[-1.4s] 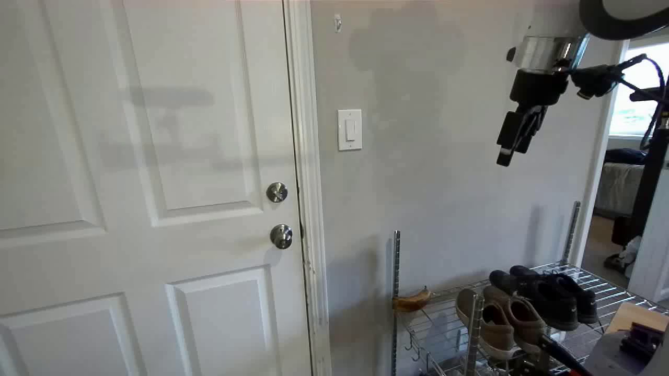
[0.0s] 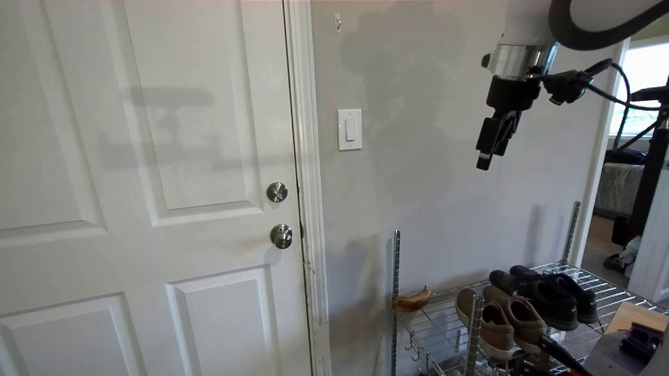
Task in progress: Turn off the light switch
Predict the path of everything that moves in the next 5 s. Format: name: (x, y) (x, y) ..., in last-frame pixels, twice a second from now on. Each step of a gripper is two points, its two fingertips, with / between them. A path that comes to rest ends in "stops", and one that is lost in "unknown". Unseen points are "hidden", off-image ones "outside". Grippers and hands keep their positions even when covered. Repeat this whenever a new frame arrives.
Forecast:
gripper: (498, 154)/(484, 167) (459, 148)/(443, 161) (431, 140)/(412, 153) (407, 134)/(386, 147) (395, 135)/(374, 147) (395, 135)/(374, 146) (391, 135)/(369, 146) (385, 129)/(362, 138) (381, 128)/(358, 136) (375, 131)/(352, 139) (374, 130)/(351, 138)

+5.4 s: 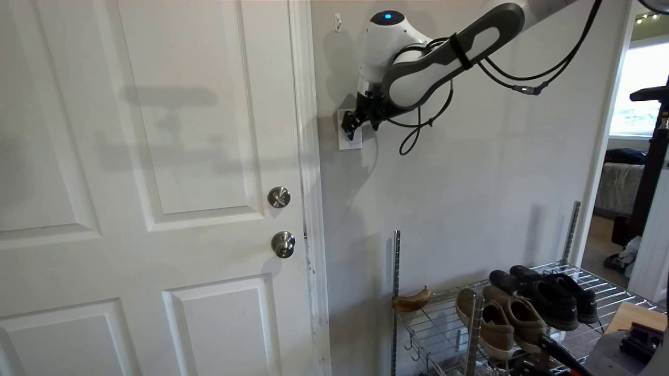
gripper: (374, 130)/(351, 138) (379, 125)/(355, 133) (384, 126)/(361, 135) (378, 127)/(355, 136) (376, 125)/(354, 135) (376, 133)/(353, 142) (376, 135)/(353, 143) (390, 131)/(365, 139) (392, 131)/(367, 139) (383, 136)/(359, 144) (378, 127)/(354, 135)

